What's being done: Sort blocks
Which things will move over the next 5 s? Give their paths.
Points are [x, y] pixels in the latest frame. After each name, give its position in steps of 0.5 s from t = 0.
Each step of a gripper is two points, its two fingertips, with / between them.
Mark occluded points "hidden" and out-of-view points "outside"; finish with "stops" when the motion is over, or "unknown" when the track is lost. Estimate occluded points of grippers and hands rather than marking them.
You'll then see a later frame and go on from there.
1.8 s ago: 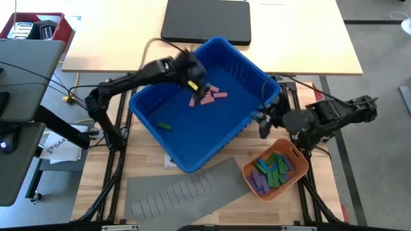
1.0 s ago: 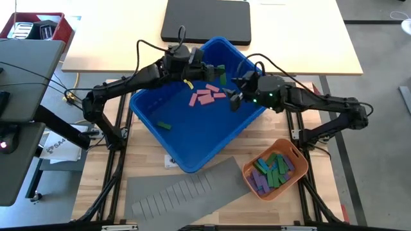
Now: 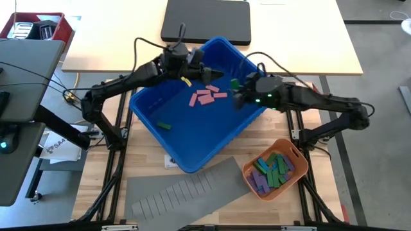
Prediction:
green block: [236, 89] [250, 116] [263, 144] [273, 160] [276, 158] stops
robot's left gripper: [221, 72]/[224, 74] [202, 70]/[205, 73] [187, 87]/[190, 91] [182, 105]/[184, 110] [182, 117]/[182, 123] [175, 121]/[175, 129] [175, 122]/[174, 131] [163, 123]/[162, 132] [163, 123]/[163, 126] [194, 106]/[194, 106] [183, 111]/[184, 115]
robot's right gripper: [228, 89]/[231, 87] [263, 153]/[264, 150] [271, 178]/[274, 176] [269, 176]/[275, 174] [278, 158]/[284, 155] [286, 144]/[292, 142] [285, 140]/[291, 138] [285, 139]/[291, 137] [285, 139]/[291, 137] [280, 131]/[284, 127] [275, 125]/[281, 122]

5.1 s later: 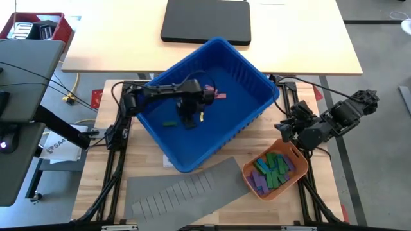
green block: [170, 124] [168, 122] [169, 123] [197, 106] [220, 92] [227, 90] [234, 90] [266, 148] [270, 166] [265, 169] [264, 171]
robot's left gripper: [180, 115]/[182, 120] [168, 116]/[169, 125] [169, 120]/[169, 124] [187, 110]/[187, 114] [224, 88]/[224, 91] [233, 86]/[232, 88] [234, 88]/[233, 92] [219, 81]/[220, 87] [210, 88]/[214, 94] [211, 98]/[214, 105] [215, 101]/[217, 109]
robot's right gripper: [275, 125]/[281, 122] [276, 125]/[281, 121] [276, 125]/[281, 121] [270, 124]/[274, 120] [249, 103]/[252, 99] [224, 97]/[228, 89] [228, 98]/[229, 95] [265, 154]/[267, 151] [274, 178]/[277, 176] [276, 178]/[282, 175] [278, 139]/[285, 137]

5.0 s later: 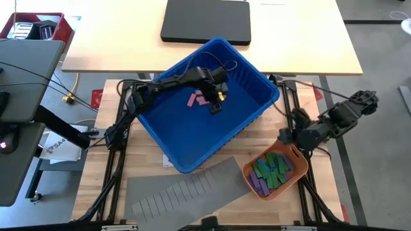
pink block: [219, 96] [219, 96] hidden hidden [231, 90] [235, 83] [239, 82] [245, 80] [259, 112] [268, 146] [269, 167]
robot's left gripper: [215, 101]/[217, 109] [223, 89]/[223, 97] [223, 95]/[224, 102] [223, 101]/[223, 104] [228, 92]/[229, 95] [237, 81]/[236, 84] [241, 81]/[240, 84] [243, 80]/[242, 84] [231, 83]/[231, 89] [217, 83]/[218, 90] [213, 84]/[214, 91]
robot's right gripper: [278, 139]/[285, 137] [279, 137]/[286, 135] [279, 137]/[286, 135] [277, 136]/[284, 135] [267, 116]/[271, 113] [261, 81]/[265, 74] [241, 80]/[245, 69] [238, 78]/[239, 74] [255, 96]/[256, 93] [265, 166]/[267, 164] [270, 172]/[275, 171]

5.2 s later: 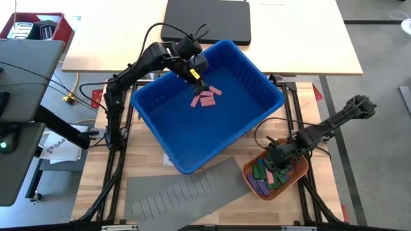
blue plastic bin: [207, 107] [207, 107] [207, 107] [207, 107] [207, 107] [207, 107] [213, 99] [214, 87] [214, 84] [212, 86] [212, 87]
pink block: [215, 90] [215, 90] [215, 90] [215, 90] [215, 90] [215, 90] [222, 85] [227, 81] [230, 83] [230, 86] [230, 87]
pink block: [195, 101] [195, 101] [195, 101] [195, 101] [195, 101] [195, 101] [201, 94] [206, 87] [208, 87] [209, 90] [209, 90]
pink block: [206, 94] [206, 94] [206, 94] [206, 94] [206, 94] [206, 94] [213, 88] [221, 88] [224, 92] [225, 95] [225, 96]
pink block: [207, 99] [207, 99] [207, 99] [207, 99] [207, 99] [207, 99] [213, 93] [219, 92] [221, 94] [221, 97] [221, 98]
pink block: [208, 103] [208, 103] [208, 103] [208, 103] [208, 103] [208, 103] [214, 97] [217, 95] [219, 98] [219, 102] [218, 103]
robot's left gripper: [206, 82]/[209, 89] [191, 82]/[195, 89] [174, 103]/[184, 104] [160, 139]/[173, 136] [149, 135]/[161, 129] [151, 128]/[162, 123] [158, 117]/[163, 115] [154, 85]/[158, 85] [155, 75]/[159, 75] [154, 75]/[162, 76] [150, 60]/[159, 61]
robot's right gripper: [271, 172]/[277, 170] [263, 148]/[266, 145] [253, 85]/[258, 81] [242, 83]/[248, 74] [248, 72]/[255, 64] [252, 76]/[260, 69] [257, 80]/[259, 79] [261, 80]/[263, 79] [262, 85]/[266, 85] [261, 79]/[268, 78] [258, 53]/[266, 50]

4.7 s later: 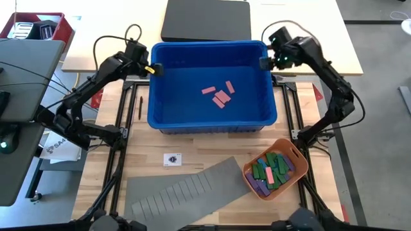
pink block: [230, 87] [230, 87] [230, 87] [230, 87] [231, 88] [232, 90] [232, 86] [237, 95] [274, 153] [281, 169] [280, 171]
robot's left gripper: [151, 70]/[160, 71] [150, 55]/[159, 56] [159, 62]/[167, 65] [163, 71]/[171, 75] [164, 73]/[172, 76] [165, 73]/[172, 77] [164, 73]/[172, 76] [165, 65]/[173, 70] [167, 62]/[174, 68] stops
robot's right gripper: [267, 68]/[276, 67] [238, 60]/[245, 56] [223, 80]/[232, 76] [227, 86]/[234, 83] [229, 88]/[233, 86] [227, 94]/[234, 91] [231, 94]/[232, 93] [236, 99]/[237, 97] [275, 156]/[276, 155] [278, 171]/[280, 170] [277, 173]/[283, 171]

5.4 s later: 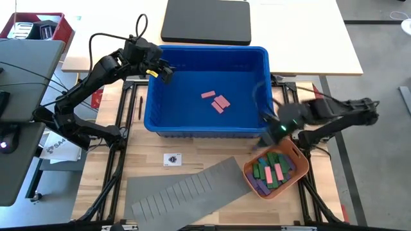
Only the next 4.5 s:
pink block: [208, 94] [208, 94] [208, 94] [208, 94] [208, 95] [205, 95] [217, 98] [237, 121] [259, 149] [274, 166]
robot's left gripper: [168, 62]/[175, 68] [169, 70]/[175, 76] [172, 74]/[178, 79] [172, 74]/[178, 80] [172, 74]/[178, 80] [171, 75]/[177, 80] [167, 69]/[174, 75] [169, 59]/[176, 65] stops
robot's right gripper: [252, 152]/[256, 151] [208, 93]/[213, 91] [212, 95]/[220, 91] [207, 96]/[210, 89] [211, 100]/[212, 94] [210, 97]/[211, 94] [218, 97]/[218, 94] [256, 164]/[256, 162] [280, 181]/[283, 179] [276, 175]/[280, 175]

